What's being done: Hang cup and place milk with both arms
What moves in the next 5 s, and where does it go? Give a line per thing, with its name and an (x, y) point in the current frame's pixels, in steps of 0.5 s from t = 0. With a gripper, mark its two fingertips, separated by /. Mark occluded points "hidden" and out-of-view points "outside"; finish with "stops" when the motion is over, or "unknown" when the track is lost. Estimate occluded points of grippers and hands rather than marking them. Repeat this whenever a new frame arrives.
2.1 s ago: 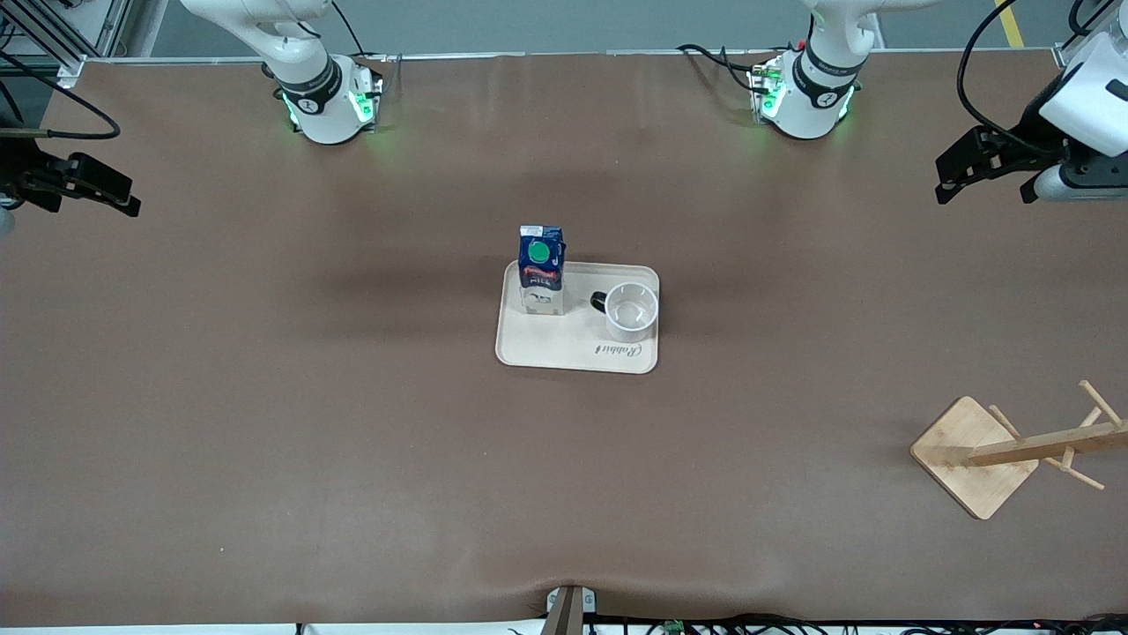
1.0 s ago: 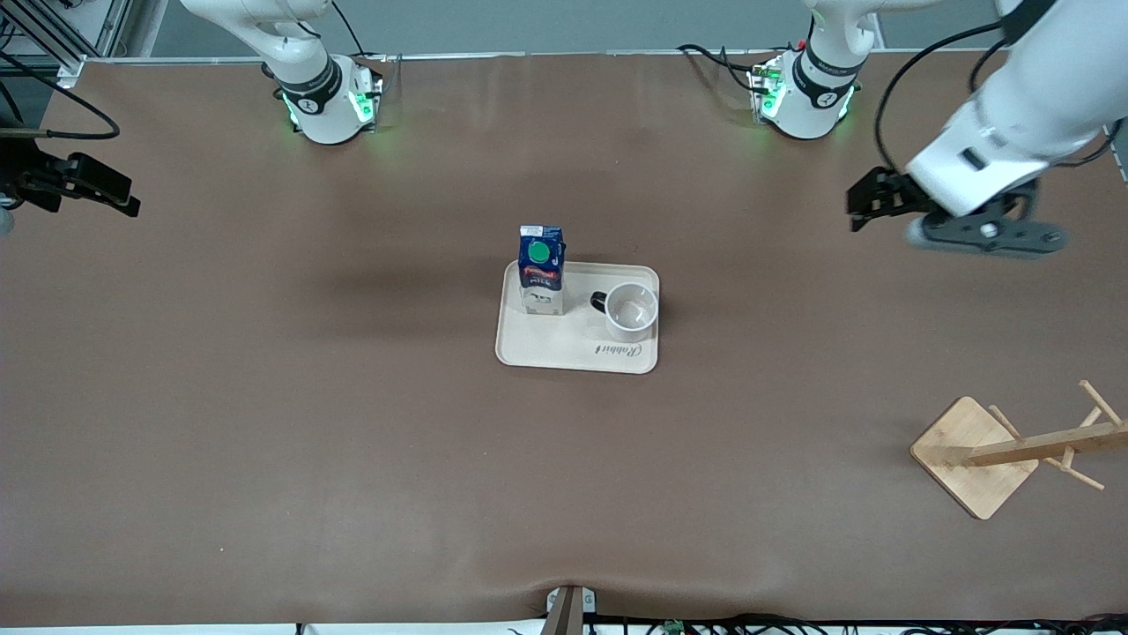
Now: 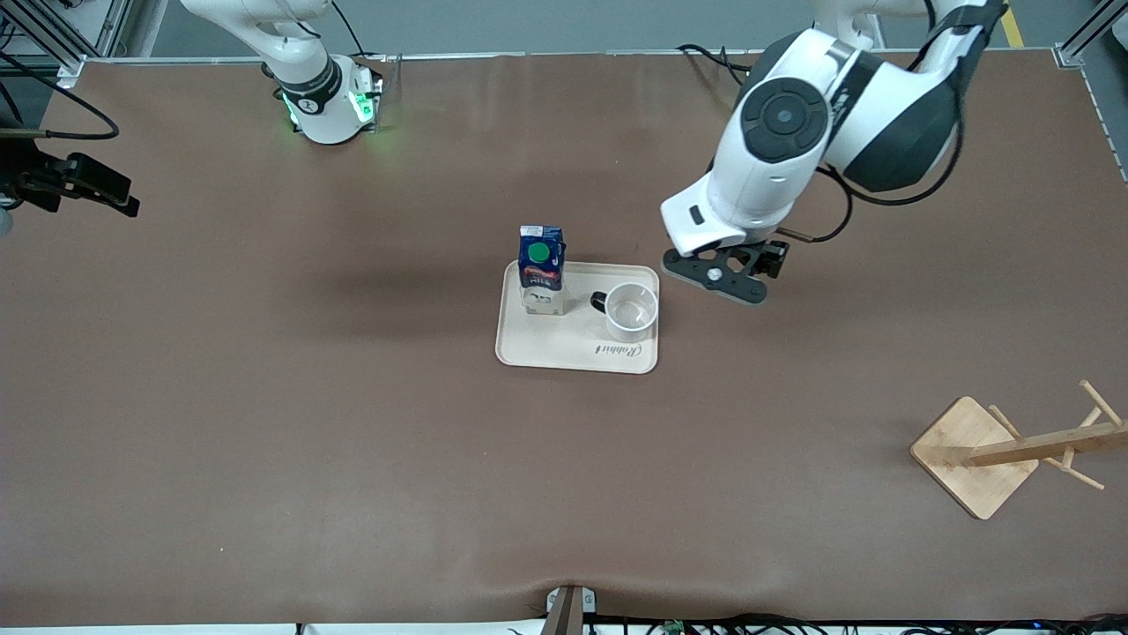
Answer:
robot's left gripper: (690, 249)/(748, 271) (670, 256)/(724, 280) (641, 268)/(689, 292) (633, 301)/(673, 334) (619, 310)/(645, 350) (622, 307)/(637, 350) (625, 310)/(630, 345) (628, 320)/(628, 338) (628, 328)/(628, 330) (645, 324)/(645, 326) (684, 328)/(685, 330)
robot's right gripper: (60, 205)/(133, 209) (60, 205)/(133, 209) (56, 205)/(129, 210) (57, 205)/(130, 210) (57, 205)/(130, 210) (57, 205)/(130, 210) (58, 205)/(131, 210) (58, 205)/(131, 210) (62, 207)/(135, 211) (88, 220)/(158, 223) (205, 228)/(267, 229)

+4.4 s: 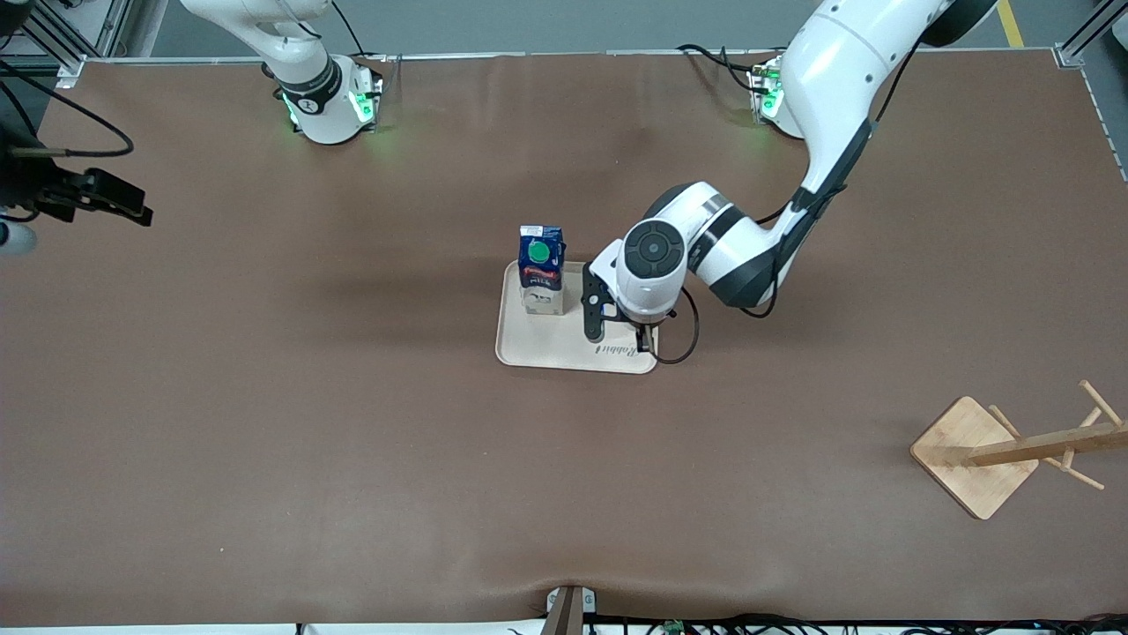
white smiley mug with black handle: hidden hidden hidden (830, 307) (929, 312) (980, 318) (1019, 324) (1049, 332) (1070, 346) (1068, 366) (1062, 388)
blue and white milk carton: (541, 270) (541, 270) (541, 270) (541, 270) (541, 270) (541, 270) (540, 271) (495, 271) (397, 265) (339, 269) (287, 274)
robot's left gripper: (642, 325)/(642, 327) (678, 327)/(679, 329) (750, 338)/(752, 340) (865, 324)/(868, 325) (974, 326)/(977, 327) (1022, 336)/(1025, 338) (1056, 335)/(1059, 337) (1087, 344)/(1090, 345) (1110, 362)/(1113, 363) (1121, 373)/(1124, 374) (1121, 391)/(1124, 392)
robot's right gripper: (77, 216)/(149, 219) (187, 232)/(251, 232) (327, 215)/(387, 217) (471, 214)/(525, 219) (511, 223)/(563, 229) (518, 239)/(569, 246) (526, 243)/(564, 249) (496, 235)/(532, 248) (378, 239)/(413, 250) (235, 248)/(268, 250) (197, 265)/(227, 265)

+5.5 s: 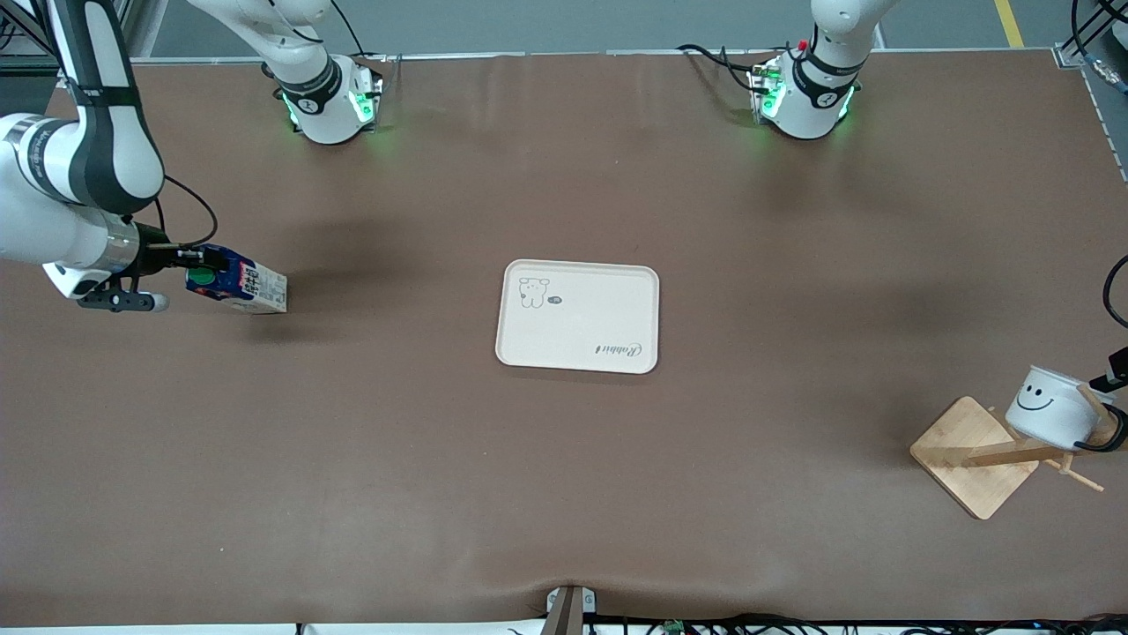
robot's left gripper: (1099, 391)/outside (1029, 358)/(1091, 368) (1002, 326)/(1064, 331) (979, 294)/(1048, 294) (981, 285)/(1055, 282) (962, 270)/(1042, 268) (938, 238)/(1020, 236) (934, 216)/(1013, 215) (934, 211)/(1011, 210) (927, 207)/(1003, 206) (939, 204)/(1016, 203)
robot's right gripper: (196, 263)/(224, 264) (183, 261)/(225, 264) (184, 261)/(227, 265) (190, 256)/(233, 259) (171, 247)/(217, 247) (116, 251)/(170, 248) (41, 222)/(109, 212) (44, 143)/(120, 147) (41, 152)/(112, 161) (32, 154)/(104, 162) (27, 163)/(99, 170)

